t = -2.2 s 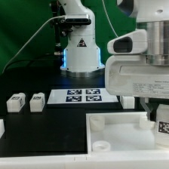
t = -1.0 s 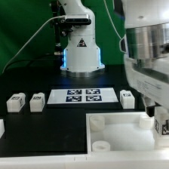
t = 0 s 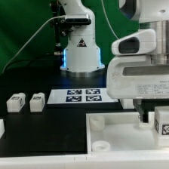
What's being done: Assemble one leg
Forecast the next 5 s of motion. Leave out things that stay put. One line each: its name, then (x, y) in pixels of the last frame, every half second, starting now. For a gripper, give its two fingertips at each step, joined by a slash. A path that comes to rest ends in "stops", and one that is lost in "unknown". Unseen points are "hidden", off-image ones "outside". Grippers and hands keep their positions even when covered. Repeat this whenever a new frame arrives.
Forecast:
gripper: (150, 122)/outside (159, 121)/outside (166, 121)/outside (165, 120)/outside (159, 121)/outside (150, 123)/outside (158, 123)/outside (158, 121)/(167, 127) (159, 120)/(164, 127) (156, 120)/outside (150, 124)/outside

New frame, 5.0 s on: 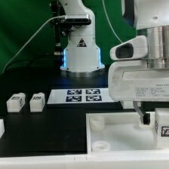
white table leg with marker tags: (165, 129) (166, 129) (163, 129) (164, 129) (164, 129) (164, 129) (159, 129) (153, 128) (152, 128) stops
white square tabletop: (128, 135) (128, 135) (128, 135) (128, 135) (127, 135) (127, 135) (124, 134) (121, 133) stops
gripper: (150, 124)/outside (158, 124)/outside (161, 123)/outside (166, 123)/(167, 129) (161, 122)/outside (147, 125)/outside (145, 128)/outside (147, 127)/(164, 128) (145, 127)/(162, 129) (137, 123)/outside (136, 118)/outside

